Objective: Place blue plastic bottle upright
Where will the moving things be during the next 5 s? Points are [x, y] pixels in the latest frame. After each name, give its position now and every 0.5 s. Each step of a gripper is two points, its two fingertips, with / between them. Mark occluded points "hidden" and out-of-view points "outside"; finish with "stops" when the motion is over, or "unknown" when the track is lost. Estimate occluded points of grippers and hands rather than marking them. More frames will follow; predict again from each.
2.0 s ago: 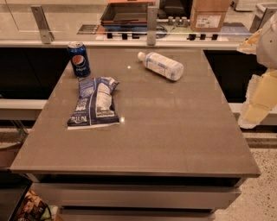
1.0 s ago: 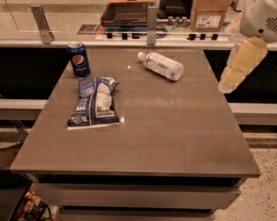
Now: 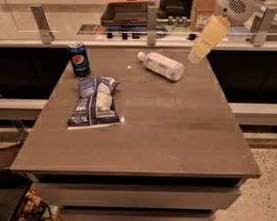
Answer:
robot gripper with yellow fingers: [192, 61]/[196, 50] [181, 58]/[186, 48] [170, 56]/[175, 46] [162, 61]/[169, 51] [156, 68]/[166, 57] [158, 69]/[167, 59] [160, 71]/[169, 61] [158, 71]/[168, 61] [155, 69]/[167, 59] [151, 72]/[166, 60] [148, 73]/[164, 60]

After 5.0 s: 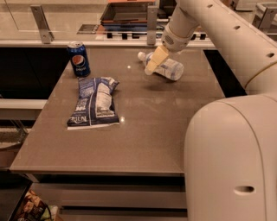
clear plastic water bottle with blue label: [162, 66] [162, 66] [162, 66] [162, 66] [162, 66] [161, 66] [159, 66] [159, 65] [160, 64] [165, 62] [171, 57]
robot gripper with yellow fingers: [148, 73]/[164, 60] [146, 73]/[164, 60] [145, 73]/[164, 60] [147, 75]/[166, 61] [148, 76]/[166, 63] [150, 75]/[163, 64] [152, 74]/[161, 64] [153, 73]/[161, 63] [153, 72]/[161, 63] [157, 70]/[165, 60] [161, 66]/[170, 56]

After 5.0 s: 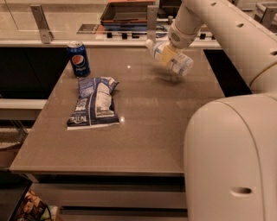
clear plastic water bottle with blue label: [171, 57] [176, 53] [179, 47] [181, 40] [181, 36] [180, 34] [178, 33] [176, 34] stops
robot gripper with yellow fingers: [161, 66]/[170, 56] [166, 62]/[174, 52] [170, 57]/[177, 47] [171, 50]/[178, 40] [171, 47]/[177, 37] [170, 45]/[176, 35] [168, 46]/[174, 35] [167, 46]/[173, 35] [166, 47]/[172, 35] [167, 48]/[172, 36] [168, 49]/[173, 37]

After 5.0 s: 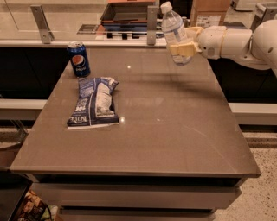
clear plastic water bottle with blue label: [176, 35] [176, 37] [175, 40] [175, 44] [175, 48] [176, 50] [177, 49] [179, 49] stops
robot gripper with yellow fingers: [168, 49]/[173, 37] [167, 51]/[172, 39] [166, 53]/[172, 42] [166, 56]/[172, 46] [167, 59]/[173, 49] [168, 61]/[173, 50] [169, 60]/[174, 50] stops

